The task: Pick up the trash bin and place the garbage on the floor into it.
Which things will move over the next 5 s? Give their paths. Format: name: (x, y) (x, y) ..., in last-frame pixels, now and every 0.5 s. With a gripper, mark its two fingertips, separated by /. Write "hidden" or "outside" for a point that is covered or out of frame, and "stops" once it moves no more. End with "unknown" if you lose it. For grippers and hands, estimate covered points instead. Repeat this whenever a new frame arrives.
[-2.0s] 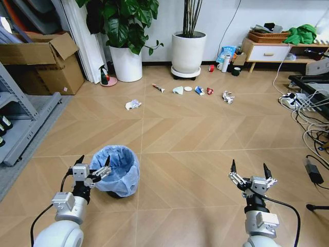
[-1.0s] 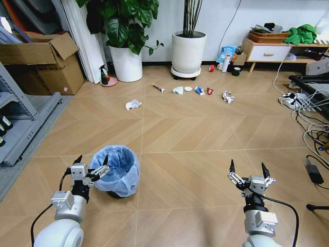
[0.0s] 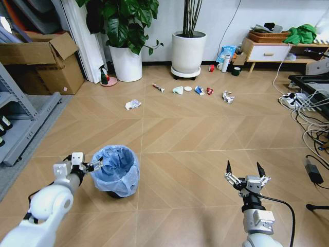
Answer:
trash bin with blue liner: (115, 171) (115, 171) (115, 171) (115, 171) (114, 169) (109, 161) (109, 160) (112, 163) (115, 164) stops
crumpled white paper: (133, 104) (133, 104) (133, 104) (133, 104) (133, 104) (133, 104) (133, 104) (134, 109) (137, 119) (145, 136) (155, 159)
long black, red and white package: (158, 88) (158, 88) (158, 88) (158, 88) (158, 88) (158, 88) (158, 88) (159, 91) (164, 98) (174, 110) (185, 125)
light blue face mask: (178, 90) (178, 90) (178, 90) (178, 90) (178, 90) (178, 90) (178, 90) (180, 93) (186, 101) (199, 114) (214, 130)
round white lid: (188, 89) (188, 89) (188, 89) (188, 89) (188, 89) (188, 89) (188, 89) (190, 92) (197, 99) (209, 111) (225, 126)
robot's left gripper: (82, 158)/(102, 158) (89, 157)/(106, 156) (88, 158)/(105, 158) (91, 163)/(102, 163) (96, 164)/(98, 164) (91, 159)/(91, 159) (86, 154)/(86, 154) (92, 160)/(92, 160) stops

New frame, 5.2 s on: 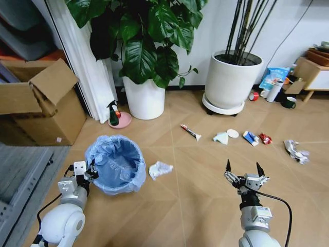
trash bin with blue liner: (115, 165) (115, 162) (110, 159) (107, 158) (107, 159) (108, 160) (109, 161) (109, 162) (110, 162) (115, 166) (120, 168)
crumpled white paper: (160, 170) (160, 178) (160, 178) (160, 178) (160, 178) (160, 178) (159, 177) (157, 174) (158, 160) (155, 127) (130, 128)
robot's left gripper: (93, 161)/(94, 161) (93, 159)/(93, 159) (86, 156)/(86, 156) (84, 156)/(84, 156) (84, 157)/(85, 157) (85, 157)/(85, 157) (86, 158)/(87, 158) (87, 158)/(87, 158) (88, 158)/(88, 158) (94, 160)/(94, 160) (99, 163)/(99, 163)
robot's right gripper: (255, 163)/(230, 161) (251, 162)/(227, 160) (230, 159)/(210, 161) (192, 162)/(179, 170) (168, 167)/(155, 174) (168, 171)/(156, 177) (165, 174)/(159, 177) (161, 176)/(161, 176) (165, 160)/(164, 160) (166, 122)/(166, 122) (134, 133)/(134, 133)

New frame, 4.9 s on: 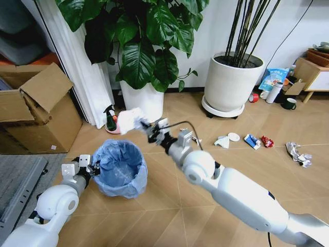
crumpled white paper: (132, 120) (120, 160) (123, 175) (122, 174) (124, 178) (125, 178) (125, 179) (125, 179) (127, 178) stops
long black, red and white package: (191, 136) (191, 136) (191, 136) (191, 136) (190, 138) (185, 144) (180, 156) (177, 171) (176, 180) stops
light blue face mask: (222, 142) (222, 142) (222, 142) (222, 142) (221, 144) (217, 150) (216, 157) hidden (216, 191) stops
round white lid: (233, 137) (233, 137) (233, 137) (233, 137) (233, 139) (229, 144) (229, 157) (228, 171) (230, 180) stops
robot's right gripper: (141, 123)/(141, 123) (131, 151)/(126, 154) (138, 139)/(123, 147) (181, 127)/(163, 132) (186, 133)/(169, 137) (185, 133)/(168, 138) (184, 135)/(166, 139) (190, 139)/(173, 143) (195, 145)/(178, 149) (191, 164)/(178, 171) (178, 174)/(166, 181)

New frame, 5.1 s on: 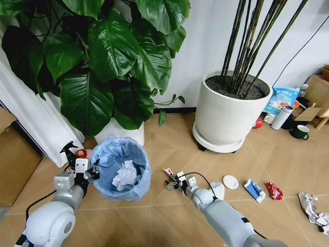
trash bin with blue liner: (121, 168) (121, 170) (121, 170) (122, 170) (123, 171) (125, 172) (128, 173) stops
crumpled white paper: (125, 175) (125, 177) (125, 177) (125, 177) (126, 178) (129, 179) (132, 180) (134, 180) stops
long black, red and white package: (176, 181) (176, 181) (175, 182) (176, 179) (182, 163) (176, 143) (151, 133) (133, 137) (129, 163) (128, 174) (128, 174)
robot's left gripper: (98, 161)/(98, 161) (98, 162)/(98, 162) (99, 162)/(99, 162) (99, 162)/(99, 162) (99, 162)/(99, 162) (104, 164)/(104, 164) (106, 163)/(107, 163) (109, 162)/(109, 162) stops
robot's right gripper: (178, 174)/(166, 180) (176, 174)/(166, 180) (174, 176)/(170, 178) (172, 179)/(171, 179) (178, 163)/(177, 163) (184, 133)/(183, 133) (151, 116)/(151, 117) (129, 134)/(128, 134) (130, 139)/(123, 146) (158, 123)/(140, 133) (217, 151)/(199, 156)

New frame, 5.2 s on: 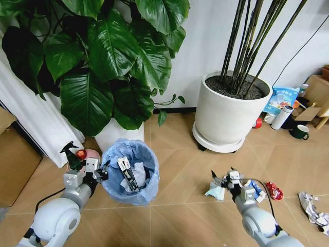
trash bin with blue liner: (131, 172) (132, 173) (132, 173) (132, 173) (132, 173) (132, 172) (132, 172) (132, 172) (133, 172) (136, 174) (141, 175)
crumpled white paper: (134, 178) (135, 178) (135, 179) (135, 179) (135, 179) (135, 178) (136, 178) (136, 178) (136, 178) (139, 179) (143, 182)
long black, red and white package: (128, 174) (129, 175) (129, 175) (129, 175) (129, 175) (129, 174) (129, 174) (130, 174) (131, 174) (133, 175) (138, 178)
light blue face mask: (216, 191) (216, 191) (216, 191) (213, 192) (212, 193) (212, 192) (214, 192) (214, 187) (204, 155) (183, 134) (148, 137)
robot's left gripper: (109, 162)/(109, 162) (110, 163)/(110, 163) (110, 163)/(110, 163) (110, 163)/(110, 163) (110, 163)/(110, 163) (110, 162)/(110, 162) (111, 162)/(111, 162) (111, 162)/(111, 162) (112, 163)/(112, 163) (114, 163)/(114, 163) (121, 164)/(121, 164)
robot's right gripper: (229, 167)/(212, 170) (226, 182)/(210, 182) (220, 185)/(205, 184) (219, 186)/(205, 185) (220, 189)/(206, 188) (215, 190)/(209, 190) (214, 192)/(214, 192) (213, 184)/(213, 184) (213, 157)/(213, 157) (185, 125)/(184, 125) (150, 133)/(150, 133)

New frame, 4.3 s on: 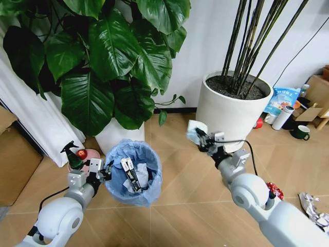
trash bin with blue liner: (134, 173) (139, 175) (141, 175) (140, 175) (138, 175) stops
crumpled white paper: (137, 178) (142, 181) (143, 181) (142, 181) (140, 181) stops
long black, red and white package: (131, 174) (136, 177) (138, 177) (136, 177) (134, 177) stops
light blue face mask: (197, 132) (162, 136) (147, 154) (145, 178) (143, 185) stops
robot's left gripper: (112, 162)/(112, 162) (119, 163)/(119, 163) (120, 163)/(120, 163) (119, 163)/(120, 163) (118, 164)/(118, 164) stops
robot's right gripper: (199, 132)/(199, 132) (159, 129)/(159, 129) (143, 143)/(143, 143) (146, 146)/(139, 150) (172, 133)/(156, 138) (232, 155)/(215, 156) (248, 178)/(231, 174) (246, 189)/(231, 183) (242, 189)/(228, 181) (240, 188)/(229, 181) (235, 186)/(231, 184)

